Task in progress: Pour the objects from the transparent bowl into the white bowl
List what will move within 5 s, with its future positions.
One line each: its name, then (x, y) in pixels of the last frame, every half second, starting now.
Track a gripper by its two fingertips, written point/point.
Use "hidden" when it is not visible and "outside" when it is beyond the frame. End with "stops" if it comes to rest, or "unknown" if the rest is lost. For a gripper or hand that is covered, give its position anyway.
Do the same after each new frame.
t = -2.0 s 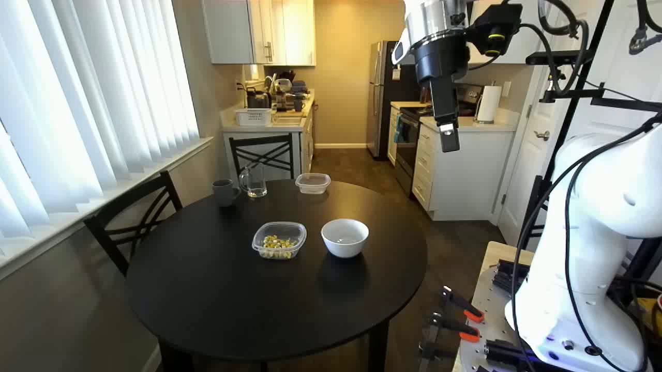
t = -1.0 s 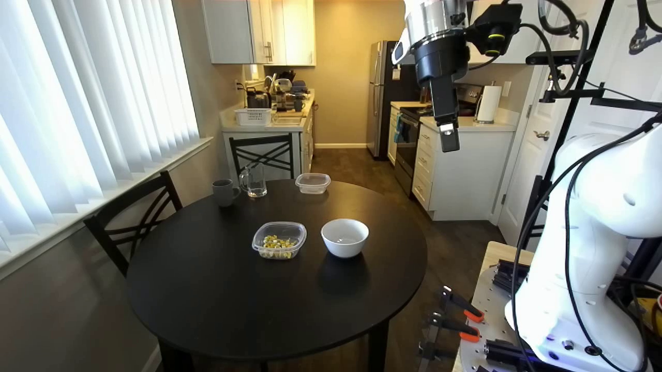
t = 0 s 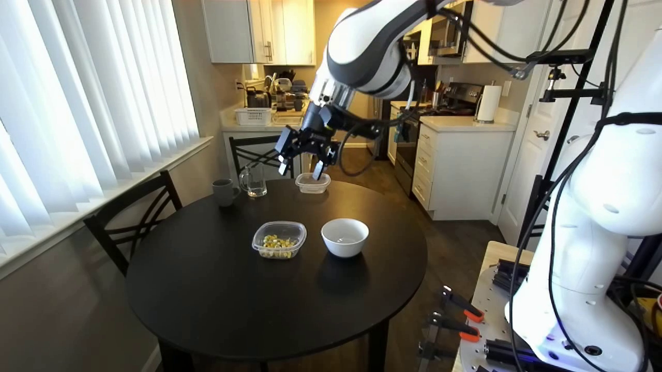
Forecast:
transparent plastic bowl: (279, 240) (279, 240) (279, 240) (279, 240) (279, 240) (279, 240) (279, 240) (274, 235) (265, 226) (257, 203) (244, 200)
pile of small yellow pieces: (277, 246) (277, 246) (277, 246) (277, 246) (277, 246) (277, 246) (277, 246) (272, 240) (264, 231) (256, 207) (244, 207)
gripper: (314, 179)/(284, 175) (297, 203)/(267, 195) (302, 202)/(275, 192) (305, 221)/(280, 211) (308, 231)/(284, 223) (311, 241)/(289, 234) (308, 246)/(293, 242) (302, 244)/(298, 242) (286, 226)/(284, 225) (278, 196)/(276, 196) (271, 192)/(268, 191)

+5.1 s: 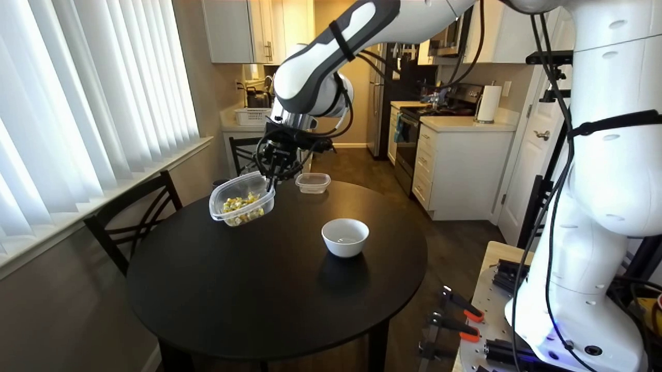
transparent plastic bowl: (242, 199) (280, 188) (315, 177) (328, 179) (336, 184) (344, 188) (352, 190) (355, 193) (354, 194) (357, 194) (363, 193)
pile of small yellow pieces: (242, 208) (280, 197) (314, 187) (328, 187) (335, 192) (343, 196) (351, 198) (354, 201) (355, 201) (356, 206) (357, 214)
gripper: (272, 191)/(269, 191) (312, 175)/(310, 175) (339, 160)/(337, 161) (348, 160)/(346, 161) (350, 167)/(348, 168) (357, 169)/(355, 170) (363, 168)/(362, 169) (365, 174)/(364, 176) (363, 178)/(361, 179) (365, 170)/(363, 171) (370, 170)/(368, 172)

